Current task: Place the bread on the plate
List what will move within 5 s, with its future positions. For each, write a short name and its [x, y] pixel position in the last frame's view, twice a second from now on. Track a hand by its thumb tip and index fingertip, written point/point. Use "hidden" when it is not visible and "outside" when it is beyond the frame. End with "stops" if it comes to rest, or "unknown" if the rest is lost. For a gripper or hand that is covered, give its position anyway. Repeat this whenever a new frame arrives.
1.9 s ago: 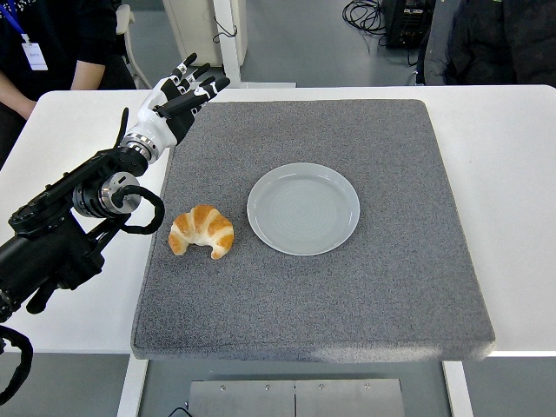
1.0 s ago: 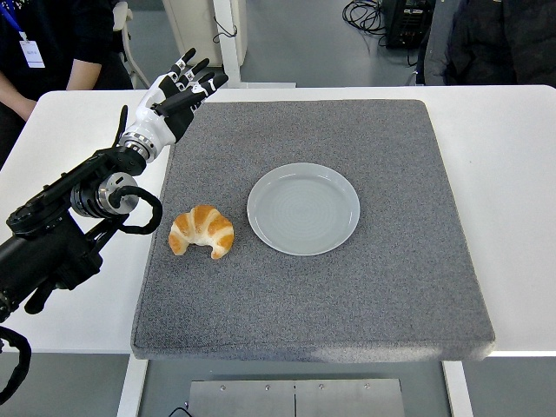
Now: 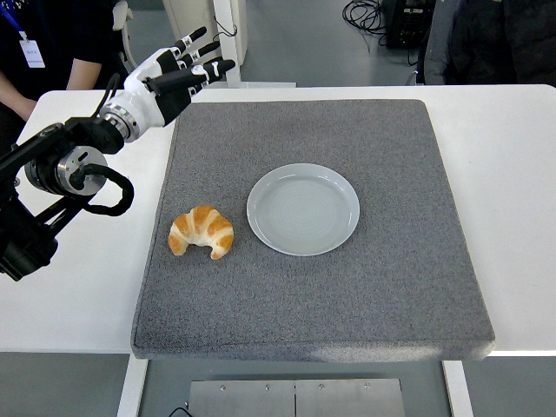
croissant bread: [202, 229] [202, 229] [202, 229] [202, 229] [202, 229] [202, 229] [202, 229] [204, 231] [207, 223] [198, 189] [180, 102]
white and black robot hand: [234, 63]/[206, 30] [256, 124]/[248, 41] [236, 184]/[263, 96] [216, 240]/[255, 160] [201, 246]/[235, 171] [197, 251]/[228, 179] [203, 248]/[229, 180] [209, 248]/[230, 207] [212, 237]/[231, 211] [204, 203]/[224, 177] [187, 119]/[209, 90]

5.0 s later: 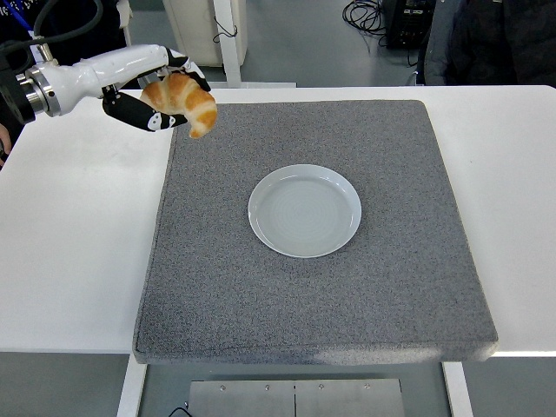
croissant bread: [180, 102] [224, 78] [293, 127] [330, 172] [316, 202] [301, 207] [294, 203] [294, 201] [293, 198] stops
white and black robot hand: [187, 119]/[209, 90] [230, 94]/[253, 66] [295, 141]/[321, 119] [331, 185]/[357, 166] [317, 215]/[342, 197] [303, 220]/[327, 201] [297, 216]/[319, 197] [298, 214]/[319, 194] [296, 213]/[324, 175] [296, 212]/[325, 153] [297, 189]/[320, 117]

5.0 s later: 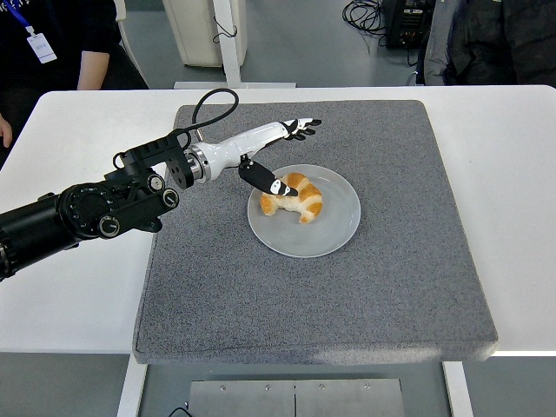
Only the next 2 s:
white and black robot hand: [297, 193]/[321, 122] [292, 105]/[285, 27] [257, 46]/[226, 0] [239, 56]/[207, 18] [221, 66]/[190, 36]

